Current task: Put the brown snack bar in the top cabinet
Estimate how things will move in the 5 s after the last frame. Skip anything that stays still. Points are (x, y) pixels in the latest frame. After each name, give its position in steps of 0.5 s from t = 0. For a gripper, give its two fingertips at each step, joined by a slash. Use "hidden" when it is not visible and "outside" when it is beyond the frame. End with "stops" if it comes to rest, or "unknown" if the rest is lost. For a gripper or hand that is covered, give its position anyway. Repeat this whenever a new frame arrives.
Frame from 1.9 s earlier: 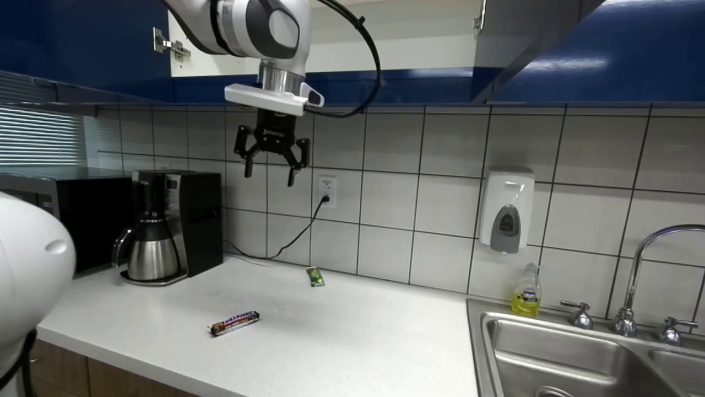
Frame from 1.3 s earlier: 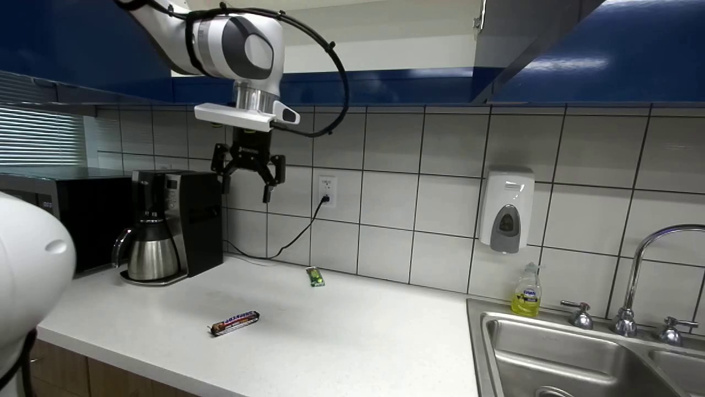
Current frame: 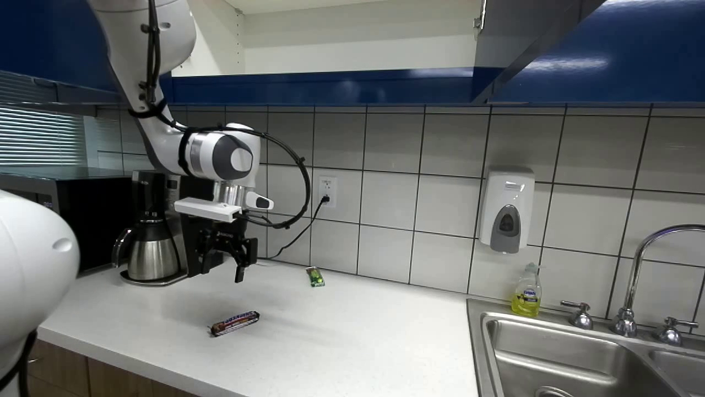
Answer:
brown snack bar: (235, 323) (235, 323) (235, 323) (235, 323) (235, 323) (235, 323) (235, 323) (235, 323) (235, 322) (232, 314) (226, 304)
gripper: (239, 281)/(206, 274) (237, 296)/(207, 289) (243, 306)/(216, 298) (249, 312)/(225, 304) (249, 316)/(226, 308) (249, 320)/(228, 311) (247, 322)/(228, 314) (246, 324)/(228, 316) (240, 326)/(233, 323) (240, 323)/(235, 321) (241, 305)/(236, 303)

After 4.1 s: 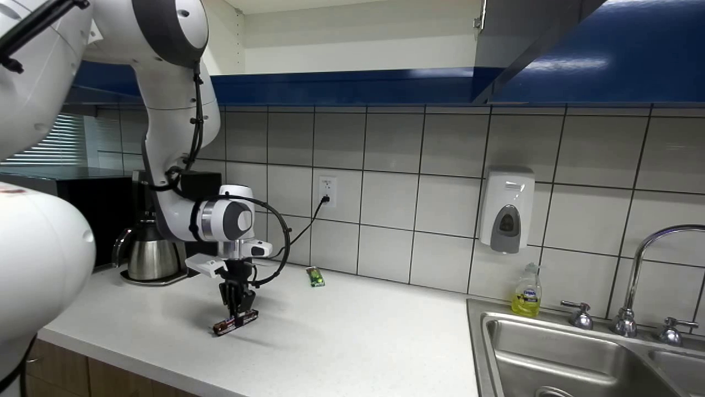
brown snack bar: (236, 322) (230, 312) (225, 302) (219, 289) (216, 262) (214, 214) (214, 148) (225, 78) (249, 66) (273, 54) (289, 51)
gripper: (239, 325)/(234, 323) (240, 320)/(236, 318) (238, 300)/(233, 298) (224, 294)/(217, 293) (223, 266)/(215, 266) (221, 219)/(213, 219) (218, 150)/(209, 150) (234, 72)/(225, 72) (262, 43)/(254, 44) (283, 44)/(275, 44) (298, 54)/(291, 54)

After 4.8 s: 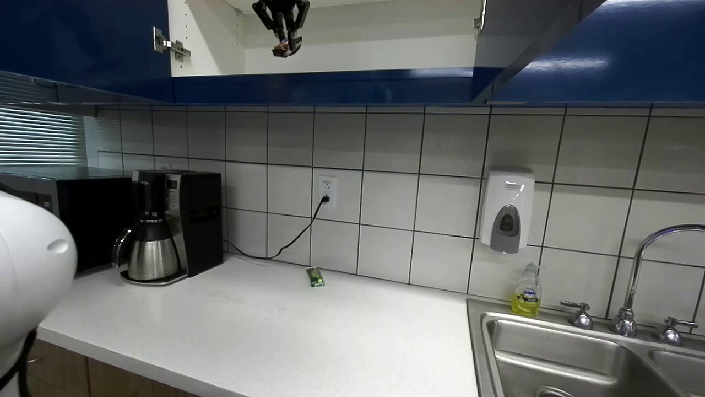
brown snack bar: (287, 47) (292, 56) (297, 64) (301, 70) stops
gripper: (294, 50)/(287, 50) (302, 61)/(295, 62) (305, 68)/(299, 68) (308, 73)/(301, 73) (319, 69)/(295, 70) (320, 57)/(291, 58) (315, 37)/(285, 39) (301, 33)/(269, 33) (271, 33)/(235, 31) (242, 82)/(202, 77) (236, 143)/(196, 137)

